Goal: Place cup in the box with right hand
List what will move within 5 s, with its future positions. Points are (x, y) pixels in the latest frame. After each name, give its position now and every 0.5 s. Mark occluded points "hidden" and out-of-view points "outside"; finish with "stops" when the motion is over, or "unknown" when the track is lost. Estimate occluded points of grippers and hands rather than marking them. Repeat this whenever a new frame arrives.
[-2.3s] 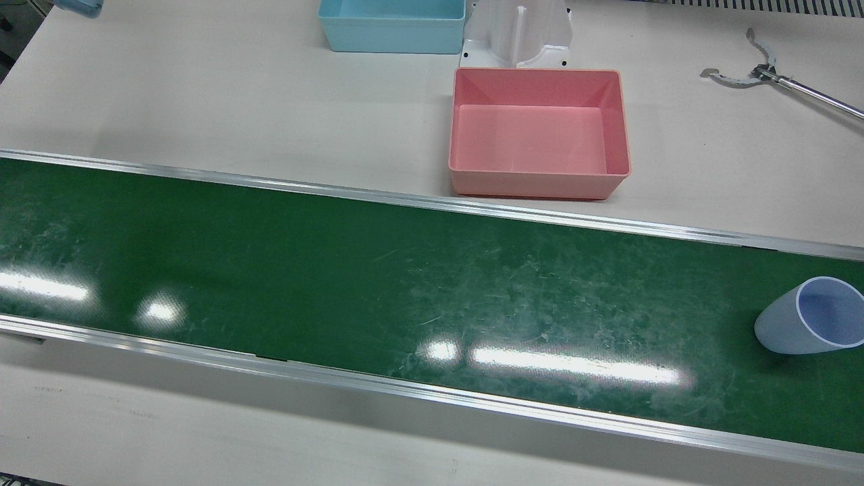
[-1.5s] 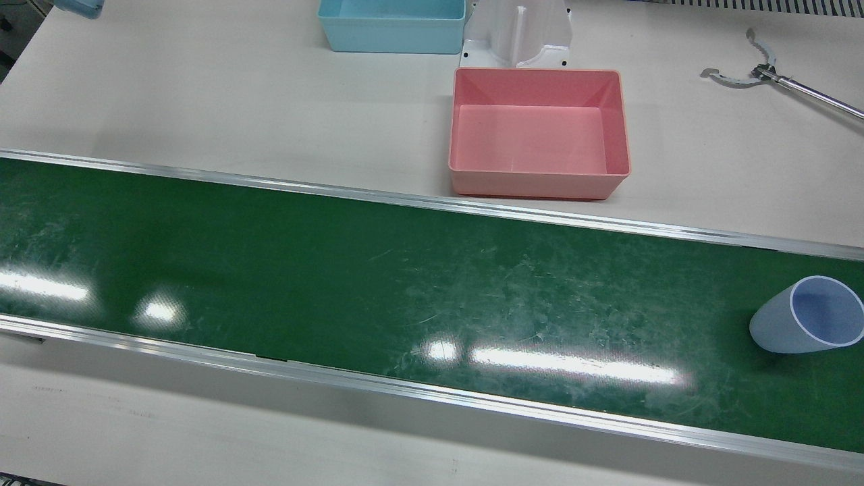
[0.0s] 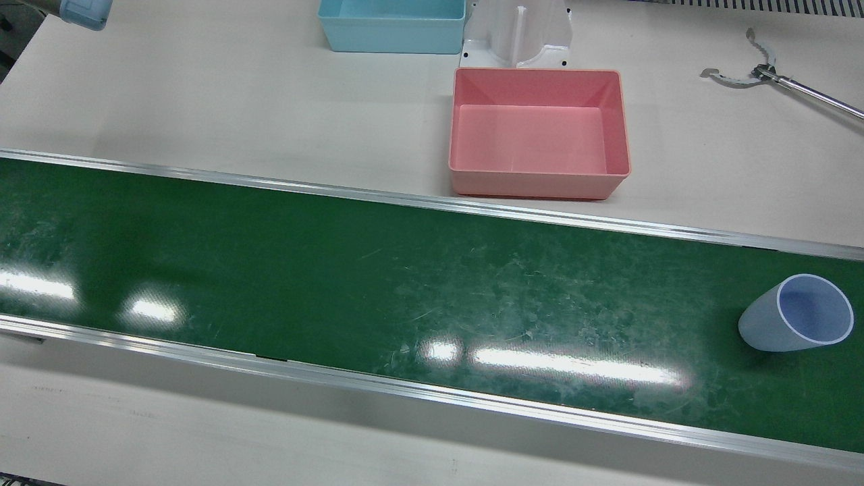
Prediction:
light blue plastic cup: (797, 313) (793, 313) (789, 312) (785, 311) (781, 311) (777, 310) (772, 310) (767, 309) (763, 308) (758, 308) (753, 307)

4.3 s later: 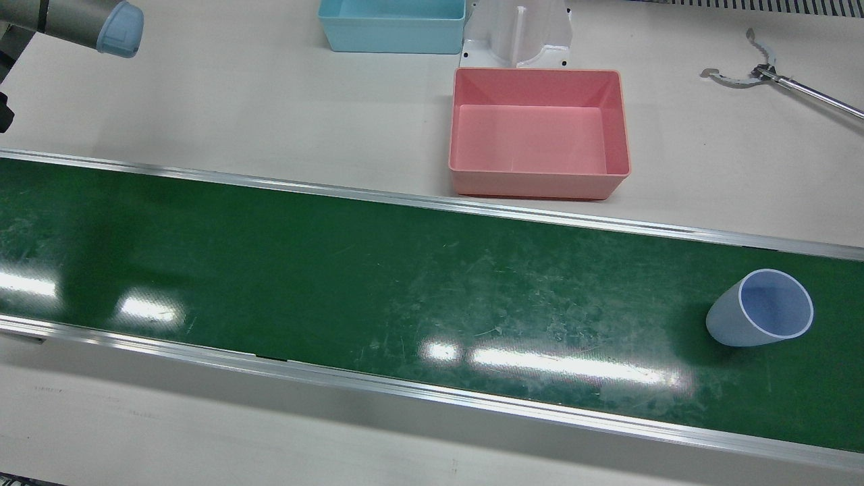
light blue plastic cup: (760, 308) (756, 307) (751, 307) (747, 306) (742, 306) (737, 305) (732, 305) (729, 304) (724, 303) (720, 302) (715, 302)

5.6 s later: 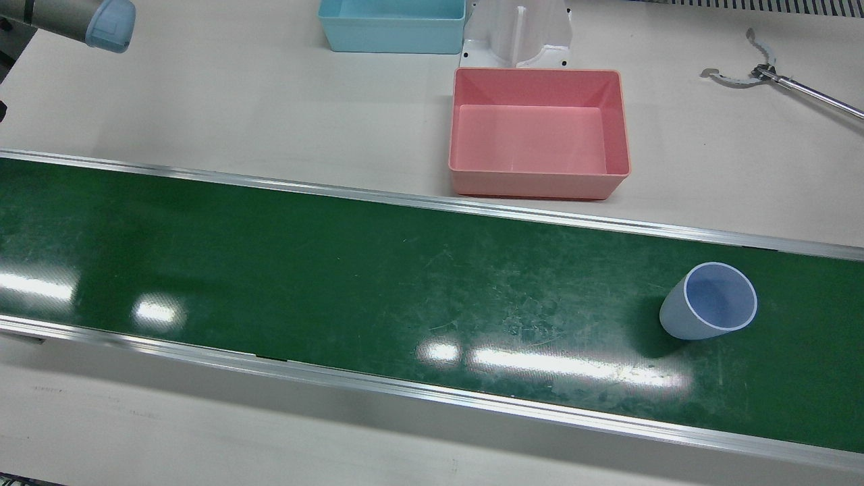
light blue plastic cup: (709, 301) (704, 300) (699, 299) (694, 299) (689, 298) (684, 298) (679, 297) (674, 296) (669, 296) (663, 295) (658, 295)

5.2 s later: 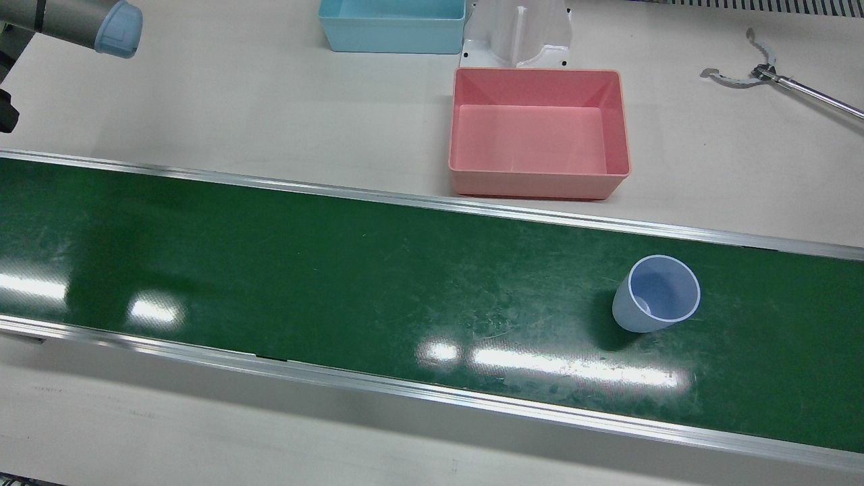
light blue plastic cup: (656, 294) (652, 293) (647, 293) (642, 292) (638, 291) (633, 290) (629, 290) (624, 289) (619, 289) (615, 288) (610, 287)

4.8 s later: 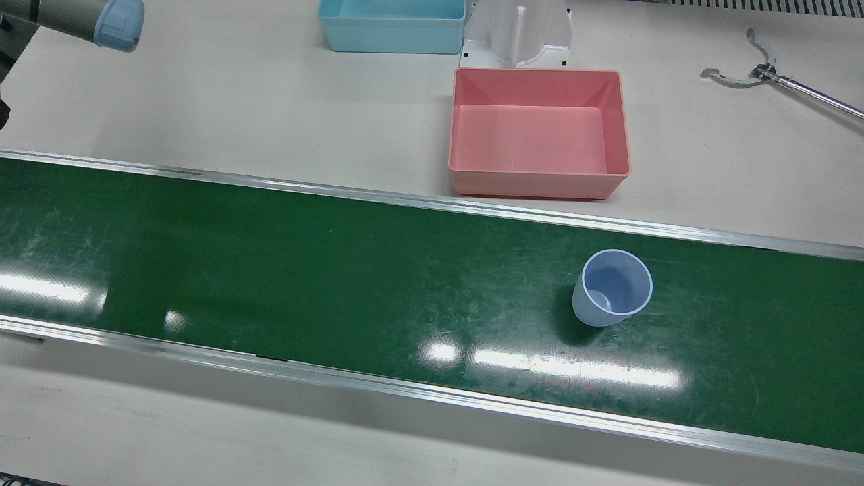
light blue plastic cup: (612, 288) (608, 286) (604, 286) (599, 285) (595, 285) (590, 285) (585, 284) (581, 283) (576, 282) (572, 281) (567, 281)

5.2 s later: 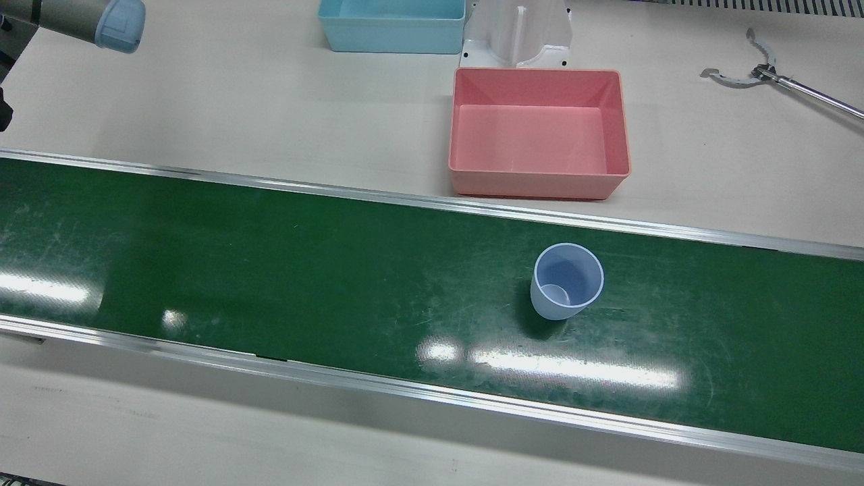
light blue plastic cup: (566, 281) (561, 280) (557, 280) (553, 279) (549, 279) (545, 278) (540, 277) (535, 277) (531, 276) (526, 276) (522, 275)

